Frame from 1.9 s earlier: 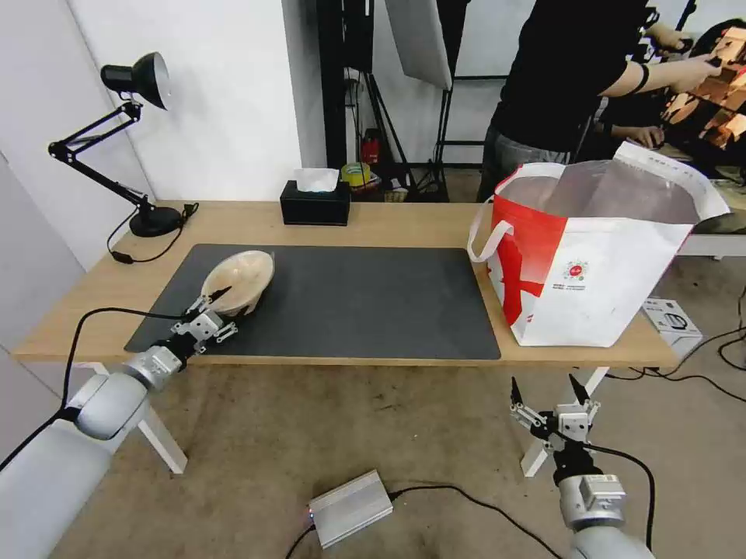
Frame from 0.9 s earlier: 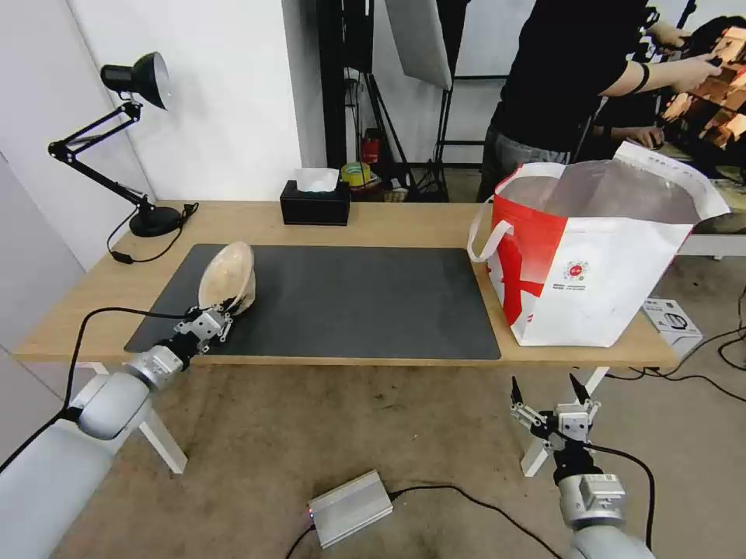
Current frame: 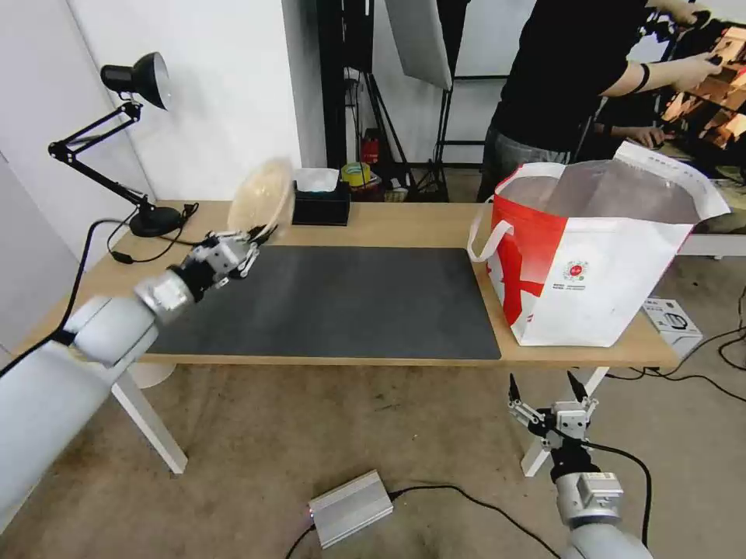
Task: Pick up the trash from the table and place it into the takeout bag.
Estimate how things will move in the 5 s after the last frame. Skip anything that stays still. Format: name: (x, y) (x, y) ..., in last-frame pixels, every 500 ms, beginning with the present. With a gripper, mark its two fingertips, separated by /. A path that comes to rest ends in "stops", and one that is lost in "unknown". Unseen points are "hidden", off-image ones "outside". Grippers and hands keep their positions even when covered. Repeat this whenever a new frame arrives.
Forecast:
beige disposable bowl: (262, 203) (324, 167) (357, 158) (391, 149) (424, 141) (463, 142) (497, 146) (524, 150) (544, 142) (556, 133) (570, 138)
robot's left gripper: (277, 222)/(277, 223) (332, 193)/(332, 194) (380, 184)/(380, 184) (417, 174)/(417, 174) (424, 171)/(424, 171) (457, 173)/(457, 173) (493, 179)/(493, 180) (519, 186)/(519, 187) (540, 176)/(540, 177) (550, 158)/(549, 158) (570, 152)/(570, 153)
robot's right gripper: (570, 375)/(512, 377) (559, 376)/(502, 378) (555, 376)/(498, 379) (555, 379)/(498, 383) (556, 377)/(499, 383) (557, 377)/(500, 382) (561, 378)/(504, 383) stops

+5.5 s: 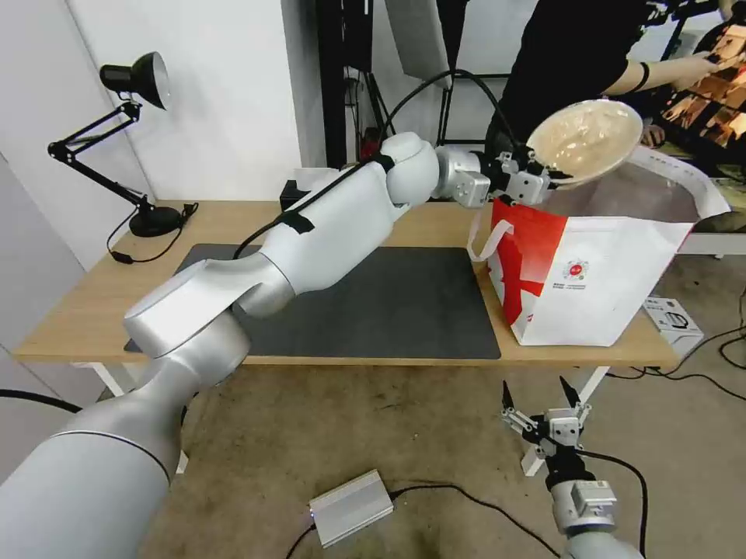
beige disposable bowl: (584, 143) (583, 161) (582, 178) hidden hidden hidden hidden hidden hidden hidden hidden
robot's left gripper: (568, 180)/(568, 181) (568, 194)/(568, 194) (579, 190)/(571, 204) (593, 169)/(567, 214) (610, 150)/(575, 213) (582, 82)/(557, 155) outside/(475, 44) outside/(283, 45) (137, 91)/(207, 144) (134, 213)/(205, 241) (149, 297)/(219, 311)
robot's right gripper: (563, 380)/(506, 384) (563, 380)/(506, 384) (563, 380)/(505, 383) (562, 378)/(504, 382) (562, 377)/(504, 381) (561, 376)/(504, 379) (561, 373)/(504, 377) (553, 372)/(496, 377) (544, 370)/(488, 376) stops

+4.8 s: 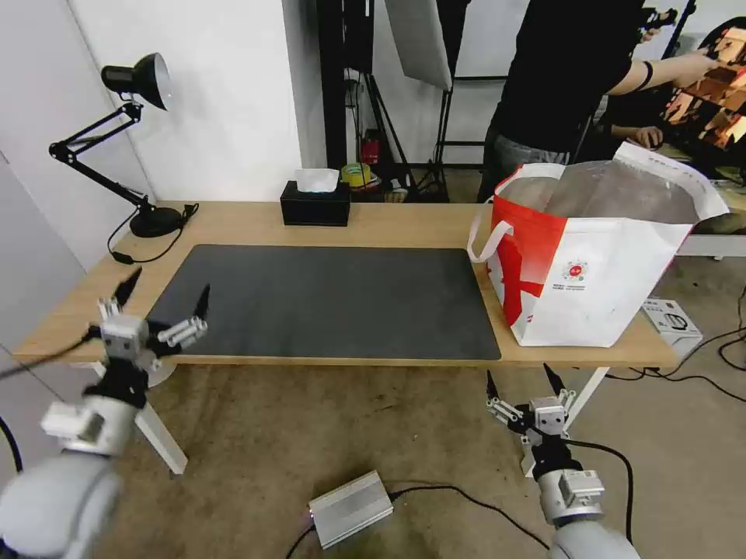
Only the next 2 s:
robot's left gripper: (137, 271)/(209, 288) (160, 327)/(230, 335) (169, 364)/(237, 367) (177, 383)/(244, 384) (176, 378)/(244, 380)
robot's right gripper: (547, 367)/(490, 373) (548, 367)/(490, 373) (561, 373)/(502, 377) (569, 377)/(509, 379) (569, 378)/(508, 379)

